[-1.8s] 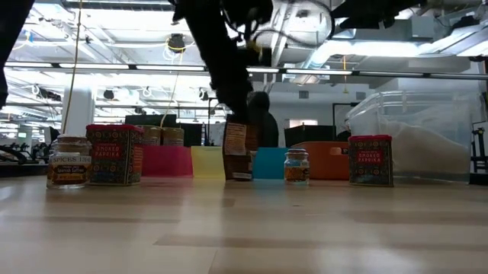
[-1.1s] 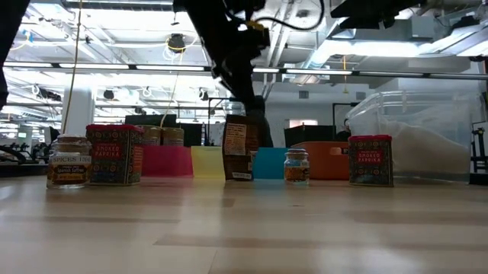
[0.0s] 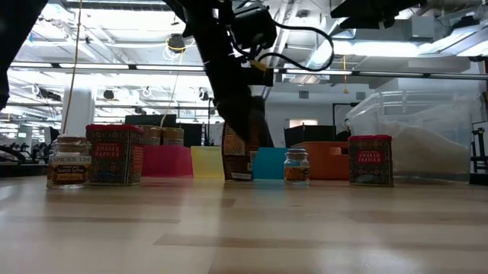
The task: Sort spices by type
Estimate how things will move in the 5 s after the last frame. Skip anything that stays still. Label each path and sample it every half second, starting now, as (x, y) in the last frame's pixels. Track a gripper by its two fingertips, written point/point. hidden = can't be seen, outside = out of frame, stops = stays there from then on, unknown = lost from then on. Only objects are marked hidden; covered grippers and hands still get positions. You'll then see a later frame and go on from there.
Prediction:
brown spice bag: (239, 148) (235, 146) (231, 145) (226, 143) (227, 149) stops
robot's left gripper: (245, 139)/(245, 139) (242, 98)/(242, 98) (227, 121)/(227, 121) (227, 141)/(227, 142) (224, 135)/(227, 136) (231, 81)/(229, 81) (199, 78)/(193, 77) (183, 104)/(177, 105) (213, 99)/(210, 103) (221, 88)/(221, 89) (201, 66)/(200, 64)
robot's right gripper: (329, 15)/(339, 26) (329, 15)/(339, 26) (329, 15)/(339, 26) (329, 15)/(339, 26) (329, 16)/(339, 26) (330, 18)/(339, 28) (330, 17)/(339, 28) (331, 14)/(338, 25) (329, 39)/(333, 45) (346, 117)/(345, 114) (363, 150)/(359, 146)

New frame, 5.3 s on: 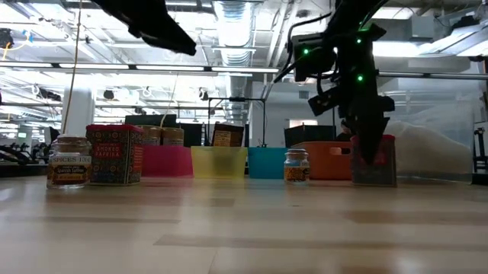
smoked paprika tin with red lid: (374, 161) (355, 153) (336, 146) (321, 140) hidden hidden hidden hidden hidden hidden hidden
robot's left gripper: (195, 51)/(195, 46) (202, 33)/(206, 27) (202, 42)/(206, 36) (200, 47)/(204, 41) (198, 51)/(202, 45) (198, 50)/(202, 46) (197, 50)/(201, 48) (200, 45)/(203, 44) (204, 38)/(207, 39) (202, 47)/(206, 48) (202, 49)/(205, 50)
robot's right gripper: (369, 162)/(363, 157) (332, 119)/(326, 117) (312, 116)/(309, 110) (314, 140)/(309, 135) (318, 153)/(314, 149) (315, 140)/(312, 135) (315, 102)/(309, 107) (406, 84)/(386, 93) outside/(485, 108) outside outside

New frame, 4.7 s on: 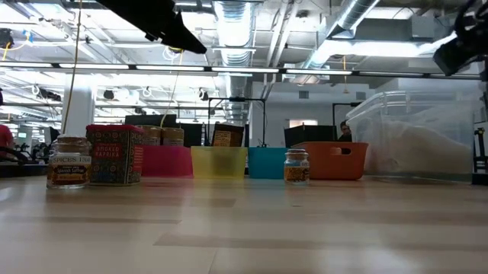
smoked paprika tin with red lid: hidden hidden (445, 142) (342, 106) (329, 124) hidden hidden hidden hidden hidden hidden
robot's left gripper: (201, 49)/(205, 50) (203, 46)/(207, 46) (204, 42)/(209, 41) (203, 45)/(207, 44) (201, 49)/(205, 49) (201, 49)/(205, 49) (201, 50)/(205, 50) (198, 55)/(202, 56) (196, 59)/(199, 58) (189, 39)/(191, 36) (187, 40)/(189, 37)
robot's right gripper: outside outside (459, 133)/(437, 138) (348, 104)/(338, 103) (324, 118)/(321, 115) (326, 147)/(321, 143) (326, 150)/(322, 146) (306, 115)/(303, 115) (304, 124)/(287, 126) (300, 145)/(288, 143) (298, 158)/(286, 154)

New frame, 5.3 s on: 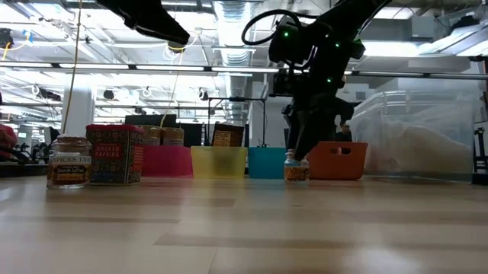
small glass saffron jar: (297, 167) (291, 164) (305, 164) (305, 167) (305, 169) (300, 170) (297, 170) (298, 162) (271, 89) (261, 70) (256, 68)
robot's left gripper: (187, 40)/(189, 37) (187, 42)/(188, 39) (186, 43)/(187, 40) (186, 43)/(187, 40) (186, 42)/(187, 40) (189, 38)/(190, 35) (185, 45)/(185, 43) (187, 40)/(188, 38) (207, 76)/(207, 77) (235, 78)/(242, 74) (240, 70)/(251, 62)
robot's right gripper: (296, 158)/(288, 155) (293, 155)/(287, 154) (299, 151)/(293, 148) (288, 135)/(285, 132) (316, 147)/(298, 139) (317, 168)/(296, 160) (314, 175)/(293, 168) (313, 174)/(301, 170) (280, 85)/(275, 92) (270, 81)/(265, 84) (262, 73)/(257, 76)

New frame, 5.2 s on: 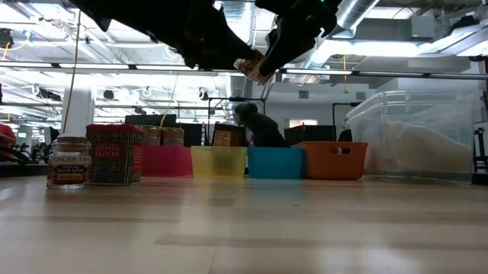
small glass saffron jar: (254, 68) (252, 67) (251, 67) (246, 53) (240, 39) (237, 28) (236, 18) (235, 19) (235, 21) (236, 48) (231, 147)
robot's left gripper: (244, 66)/(254, 56) (248, 62)/(255, 54) (248, 62)/(253, 56) (237, 80)/(240, 71) (236, 45)/(233, 28) (235, 27)/(231, 9) (235, 22)/(230, 3) (235, 25)/(231, 6) (237, 45)/(235, 23) (232, 56)/(233, 32) (221, 101)/(228, 83)
robot's right gripper: (262, 73)/(258, 76) (260, 69)/(254, 72) (263, 63)/(256, 67) (281, 51)/(277, 46) (249, 49)/(249, 34) (243, 25)/(246, 11) (242, 28)/(245, 16) (242, 26)/(244, 16) (242, 24)/(244, 16) (247, 45)/(249, 39) (273, 91)/(273, 88)

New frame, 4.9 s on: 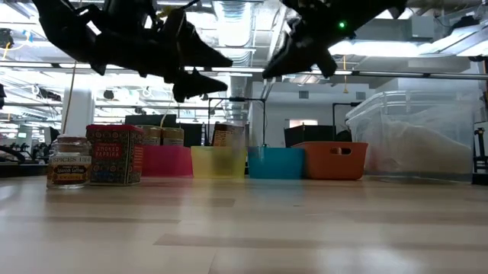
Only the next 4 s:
small glass saffron jar: (233, 142) (221, 168) (171, 171) (176, 171) (197, 171) (199, 172) (193, 172) stops
robot's left gripper: (227, 87)/(231, 67) (214, 113)/(220, 96) (197, 122)/(177, 127) (188, 152)/(152, 163) (202, 144)/(178, 152) (201, 152)/(175, 164) (211, 153)/(172, 164) (204, 175)/(162, 186) (196, 180)/(173, 187)
robot's right gripper: (264, 77)/(264, 73) (277, 103)/(275, 105) (272, 116)/(269, 121) (273, 116)/(269, 120) (273, 114)/(269, 119) (264, 133)/(266, 138) (264, 127)/(266, 134) (270, 124)/(271, 134) (273, 129)/(272, 136)

